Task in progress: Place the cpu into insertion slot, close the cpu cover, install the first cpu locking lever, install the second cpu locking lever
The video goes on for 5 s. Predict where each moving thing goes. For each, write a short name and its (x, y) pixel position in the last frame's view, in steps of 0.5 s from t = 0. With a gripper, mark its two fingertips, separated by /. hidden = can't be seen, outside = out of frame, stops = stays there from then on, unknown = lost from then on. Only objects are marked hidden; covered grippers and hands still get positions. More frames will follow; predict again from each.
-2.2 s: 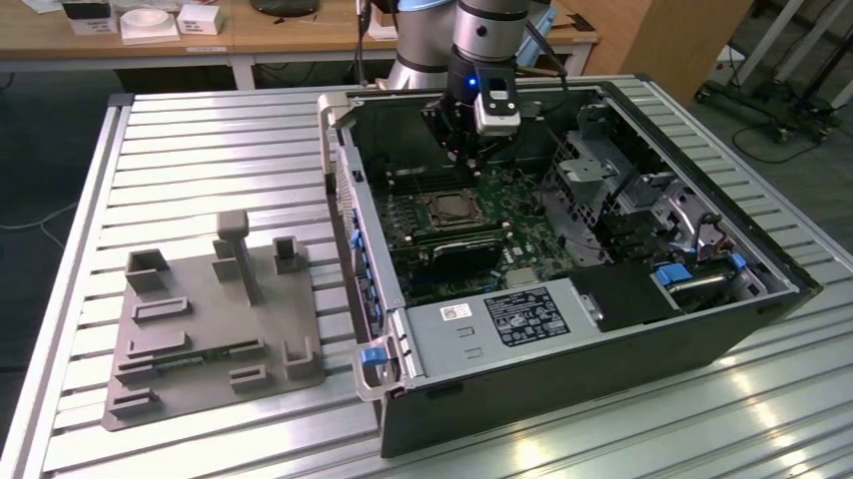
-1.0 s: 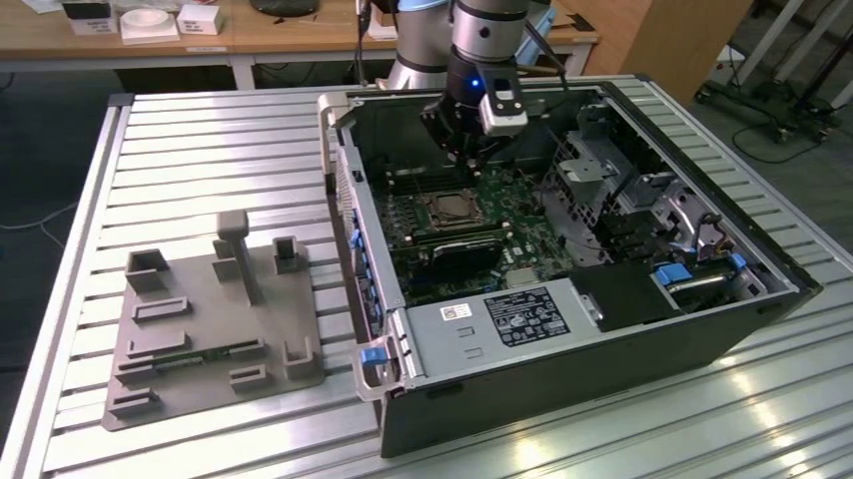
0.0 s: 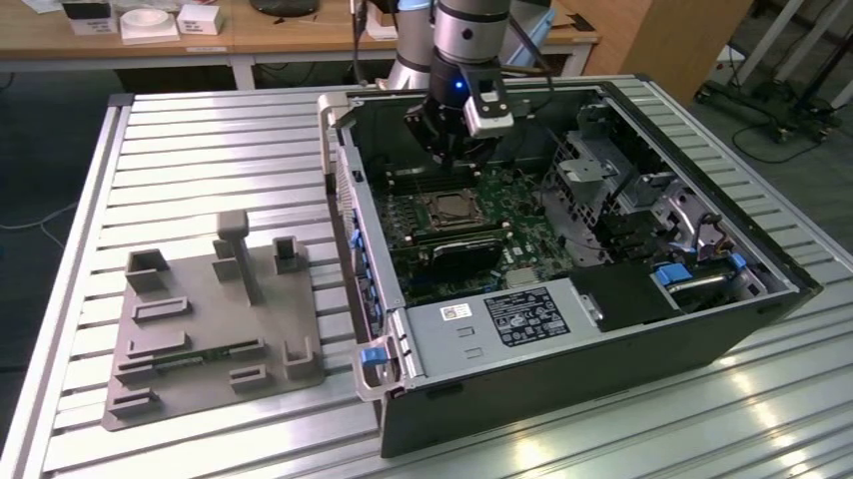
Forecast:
gripper: (446, 181)/(446, 181) (443, 181)/(443, 181) (443, 181)/(443, 181) (443, 181)/(443, 181) (443, 181)/(443, 181) (443, 181)/(442, 181) (443, 181)/(442, 181) (433, 182)/(433, 182) (427, 183)/(427, 183) (426, 184)/(425, 184) (418, 185)/(418, 185)

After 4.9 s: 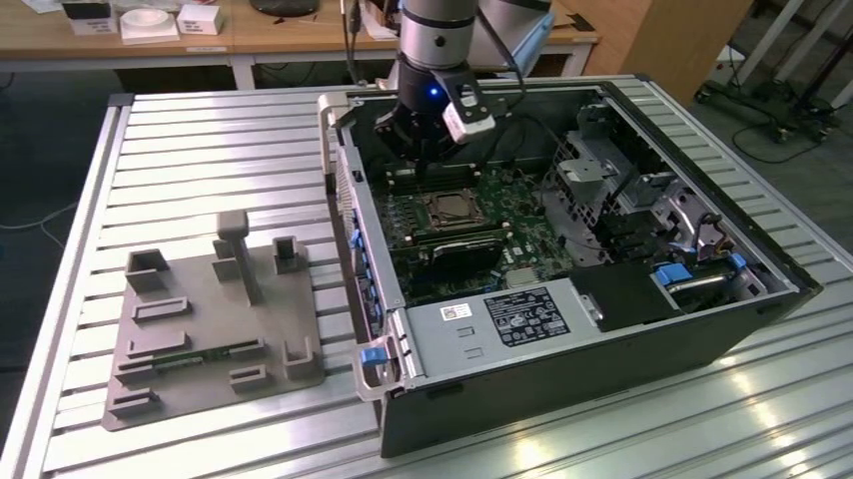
gripper: (420, 185)/(420, 185) (413, 185)/(413, 185) (412, 184)/(411, 184) (411, 184)/(411, 184) (409, 181)/(409, 181) (408, 178)/(408, 178) (414, 177)/(414, 177) (422, 177)/(422, 177) (429, 176)/(429, 176) (435, 175)/(435, 175) (441, 175)/(441, 175)

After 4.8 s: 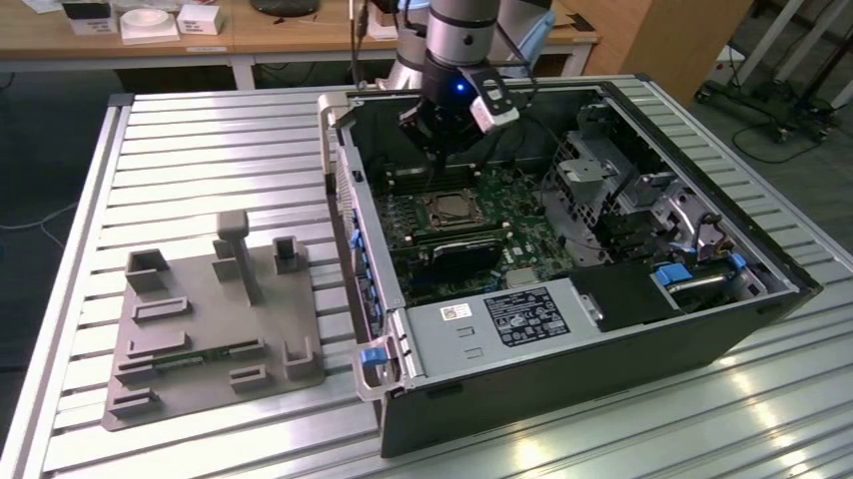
gripper: (439, 175)/(439, 175) (444, 174)/(444, 174) (448, 174)/(447, 174) (448, 174)/(448, 174) (449, 174)/(449, 174) (453, 174)/(452, 174) (460, 174)/(459, 174) (468, 174)/(468, 174) (473, 175)/(473, 175) (473, 176)/(473, 176) (467, 178)/(467, 178)

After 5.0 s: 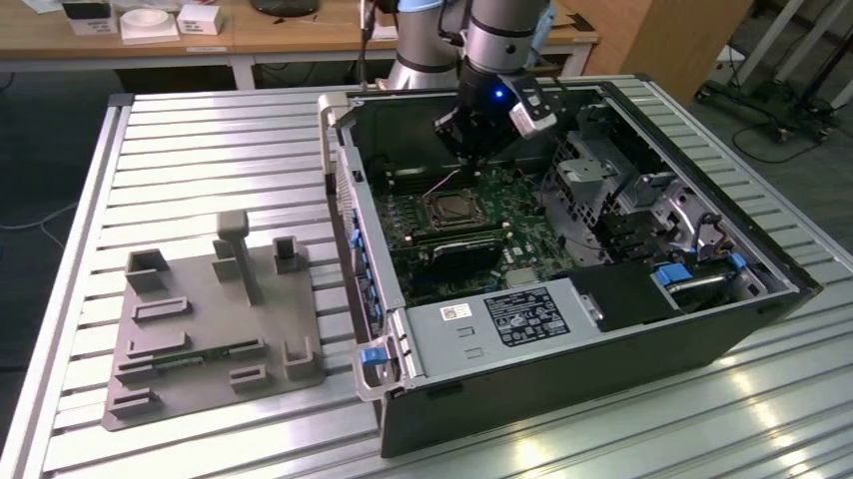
gripper: (467, 178)/(467, 178) (459, 179)/(459, 179) (452, 180)/(452, 180) stops

